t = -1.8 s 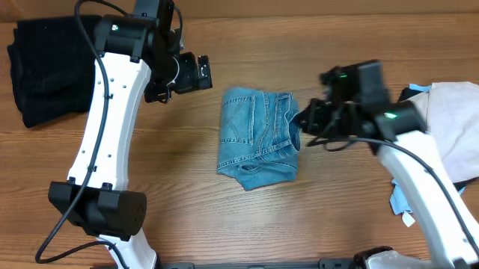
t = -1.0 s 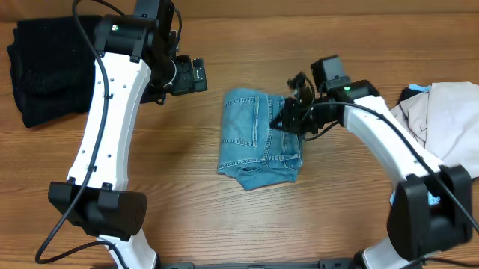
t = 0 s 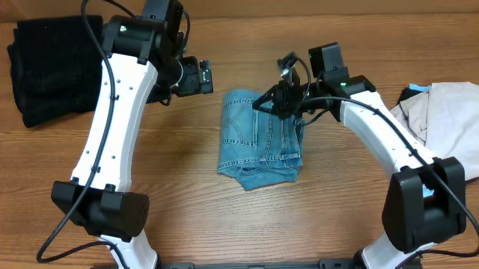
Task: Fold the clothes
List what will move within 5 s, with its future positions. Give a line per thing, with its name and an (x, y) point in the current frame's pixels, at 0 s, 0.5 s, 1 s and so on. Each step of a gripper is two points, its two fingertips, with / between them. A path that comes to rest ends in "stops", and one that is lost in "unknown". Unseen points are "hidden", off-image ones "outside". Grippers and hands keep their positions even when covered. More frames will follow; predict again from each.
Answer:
folded blue denim shorts: (260, 137) (262, 139) (262, 139) (262, 139) (262, 139) (264, 140) (268, 132) (218, 82) (120, 51) (68, 47) (65, 56)
robot's left gripper: (169, 97)/(209, 90) (168, 98)/(209, 91) (170, 96)/(210, 91) (212, 133)/(240, 128) (217, 133)/(243, 129) (232, 132)/(253, 125) (249, 134)/(250, 133) (190, 71)/(191, 70) (98, 40)/(98, 39) (51, 51)/(53, 49) (32, 82)/(54, 57)
robot's right gripper: (258, 107)/(258, 107) (270, 155)/(270, 155) (285, 134)/(315, 139) (298, 143)/(331, 149) (298, 145)/(332, 152) (299, 148)/(332, 154) (299, 147)/(333, 153) (303, 153)/(337, 159) (306, 161)/(342, 168) stops

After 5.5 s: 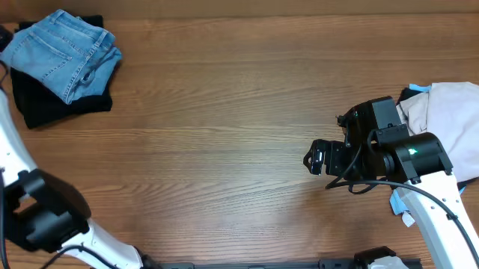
robot's left gripper: outside (45, 74)/(47, 72) (29, 10)/(34, 6) (96, 51)/(103, 47) (51, 36)/(62, 29) (39, 60)/(69, 43) (28, 9)/(86, 17) (137, 122)/(169, 136) (150, 142)/(175, 145) (152, 145)/(174, 141) (152, 145)/(174, 141)
robot's right gripper: (306, 161)/(342, 166) (306, 161)/(342, 167) (306, 160)/(342, 166) (306, 160)/(342, 166) (306, 161)/(342, 165) (305, 156)/(340, 161) (309, 152)/(345, 157) (323, 169)/(359, 174) (336, 161)/(376, 169) (336, 161)/(376, 169) (346, 155)/(382, 161)

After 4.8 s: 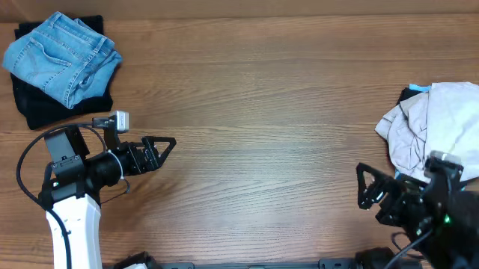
robot's left gripper: (152, 145)/(174, 141) (152, 146)/(174, 141) (152, 146)/(174, 141) (152, 146)/(174, 141) (152, 146)/(174, 141) (157, 158)/(187, 154) (162, 167)/(197, 172) (146, 167)/(183, 170) (130, 154)/(170, 156) (125, 158)/(164, 157) (125, 158)/(164, 157)
robot's right gripper: (355, 166)/(395, 176) (320, 149)/(354, 140) (338, 151)/(376, 144) (346, 151)/(384, 150) stops

